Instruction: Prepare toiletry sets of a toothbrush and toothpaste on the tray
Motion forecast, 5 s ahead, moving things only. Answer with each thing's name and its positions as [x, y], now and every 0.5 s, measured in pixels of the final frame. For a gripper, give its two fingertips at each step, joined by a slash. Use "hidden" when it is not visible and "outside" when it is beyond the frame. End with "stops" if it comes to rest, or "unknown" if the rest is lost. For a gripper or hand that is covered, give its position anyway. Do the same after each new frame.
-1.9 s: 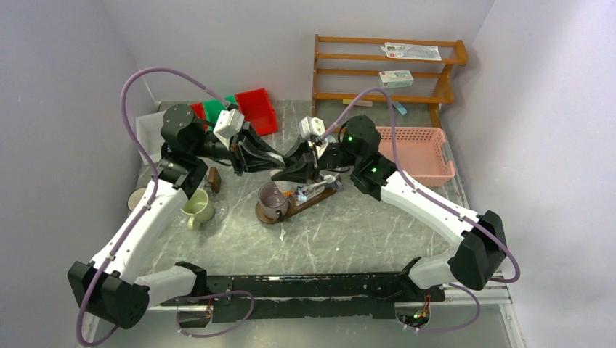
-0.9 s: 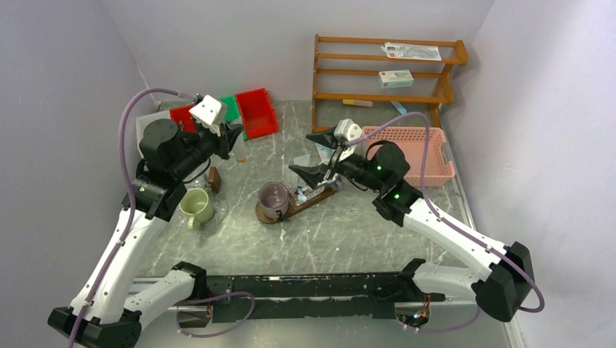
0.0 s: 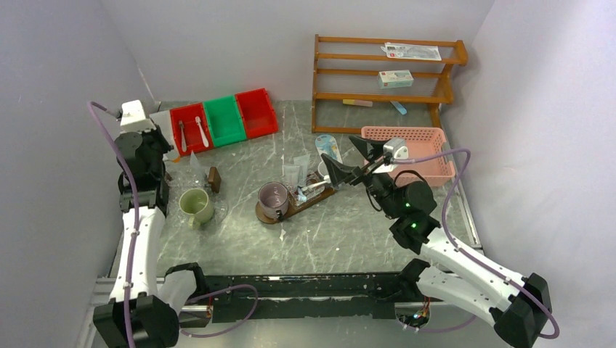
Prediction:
white toothpaste tube with orange cap: [169, 147] [164, 159] [165, 162] [167, 165] [169, 167] [169, 167] [169, 167] [169, 167] [169, 167] [169, 167] hidden
robot's left gripper: [154, 127]/[156, 126] [147, 142]/[150, 142] [150, 144]/[153, 143] [154, 148]/[157, 147] [160, 154]/[163, 153] [160, 152]/[163, 151] [158, 156]/[168, 153] [147, 148]/[167, 143] [145, 117]/[169, 109] [180, 115]/[198, 110] [197, 132]/[206, 128]

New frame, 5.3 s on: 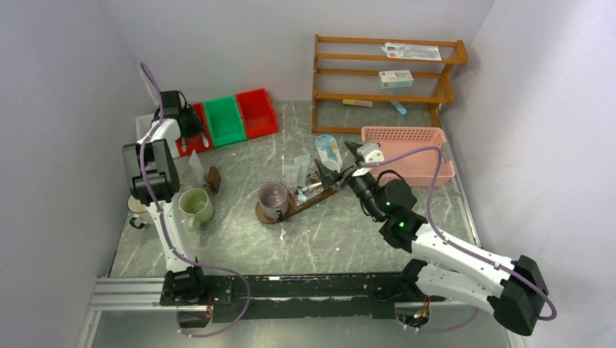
white toothbrush: [201, 132] [200, 132] [197, 125] [194, 112] [213, 121] [234, 134] [245, 144] [250, 145] [248, 143] [250, 146] [248, 149]
robot's left gripper: [200, 133]/[207, 130] [203, 133]/[208, 131] [203, 127]/[205, 127] [200, 108]/[202, 107] [221, 114]/[223, 114] [241, 127]/[242, 127] [255, 137]/[257, 137] [257, 138]/[258, 138] [256, 134]/[263, 135] [248, 133]/[255, 134] [251, 134]/[252, 134]
robot's right gripper: [316, 158]/[344, 141] [313, 159]/[342, 141] [312, 159]/[340, 141] [304, 157]/[331, 139] [283, 166]/[306, 147] [263, 175]/[282, 158] [247, 174]/[264, 160] [242, 172]/[252, 164] [249, 168]/[250, 168] [254, 166]/[255, 166] [256, 169]/[257, 168]

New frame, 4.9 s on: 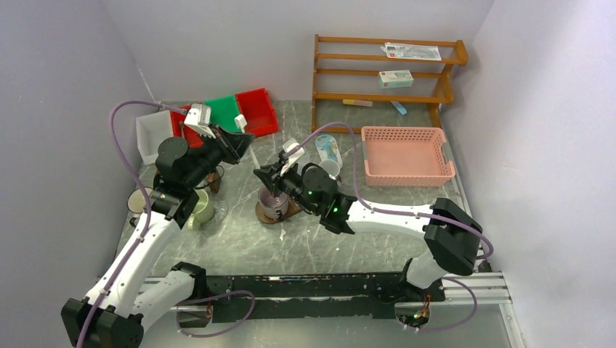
white toothbrush: [251, 149] [219, 153] [187, 156] [153, 161] [136, 170] hidden hidden [127, 200] hidden [127, 200] [127, 200]
robot's left gripper: [251, 134]/[252, 134] [236, 131]/[236, 131] [188, 125]/[189, 125] [131, 147]/[132, 146] [105, 163]/[106, 162] [110, 181]/[110, 180] [113, 185]/[113, 184] [112, 198]/[117, 188] [104, 183]/[117, 165] [117, 142]/[140, 129] [157, 123]/[179, 119]
robot's right gripper: [255, 169]/[256, 168] [259, 174]/[273, 162] [285, 176]/[307, 160] [304, 173]/[330, 157] [313, 171]/[340, 157] [314, 171]/[342, 157] stops

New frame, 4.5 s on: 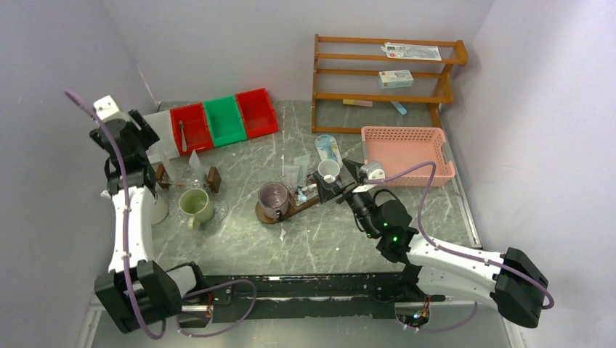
gray toothbrush: [183, 136] [183, 136] [183, 136] hidden hidden [189, 137] [189, 128] [191, 117] [205, 113] [233, 117] [260, 127]
robot's left gripper: [121, 138]/[144, 127] [160, 124]/[182, 120] [181, 120]/[196, 120] [186, 131]/[195, 131] [183, 136]/[193, 138] [188, 139]/[193, 139] [191, 135]/[193, 135] [189, 110]/[191, 110] [213, 111]/[215, 111] [243, 125]/[245, 125] [273, 133]/[273, 135]
robot's right gripper: [315, 172]/[343, 158] [318, 170]/[346, 157] [317, 170]/[346, 158] [316, 171]/[345, 159] [317, 170]/[346, 158] [317, 170]/[345, 158] [316, 170]/[344, 158] [315, 171]/[343, 159] [308, 169]/[335, 154] [289, 170]/[312, 152] [268, 171]/[286, 151]

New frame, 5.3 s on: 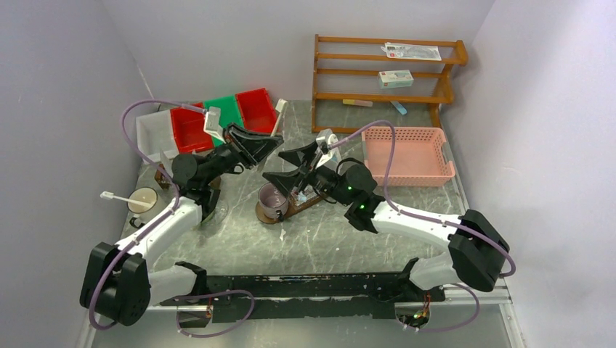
gray toothbrush: [271, 134] [282, 138] [280, 141] [274, 146] [270, 149] [263, 150] [232, 155] [199, 174] [184, 183] hidden hidden
robot's left gripper: [282, 138]/[283, 139] [293, 143]/[294, 144] [292, 143]/[292, 148] [284, 136]/[289, 147] [279, 140]/[284, 147] [275, 142]/[275, 143] [236, 144]/[237, 144] [196, 161]/[196, 161] [178, 177]/[179, 176] [160, 183]/[161, 182] [171, 191]/[171, 191]
robot's right gripper: [264, 172]/[278, 153] [263, 170]/[272, 157] [268, 164]/[268, 163] [266, 172]/[267, 171] [265, 176]/[266, 175] [263, 175]/[263, 174] [264, 183]/[271, 166] [283, 187]/[297, 164] [300, 185]/[317, 164] [303, 183]/[321, 162] [304, 182]/[323, 161]

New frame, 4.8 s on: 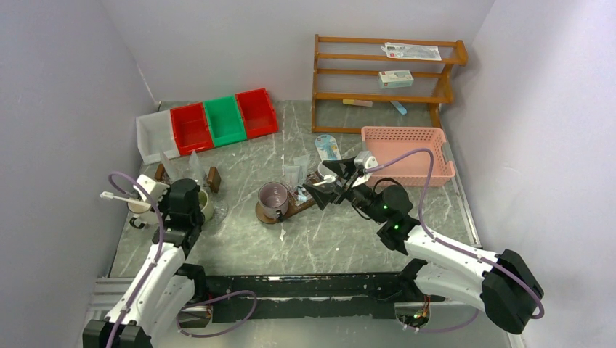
robot's left gripper: [168, 190]/[168, 189] [175, 194]/[176, 192] [174, 200]/[178, 192] [160, 198]/[171, 180] [146, 178]/[175, 162] [117, 175]/[155, 166] [99, 197]/[137, 184] [117, 197]/[151, 182] [125, 197]/[157, 181] [129, 195]/[161, 180] [132, 192]/[165, 179]
robot's right gripper: [304, 182]/[323, 161] [305, 182]/[323, 161] [305, 182]/[324, 161] [313, 173]/[335, 155] [322, 142]/[350, 131] [368, 131]/[401, 132] [412, 148]/[446, 156] [421, 163]/[454, 172] stops

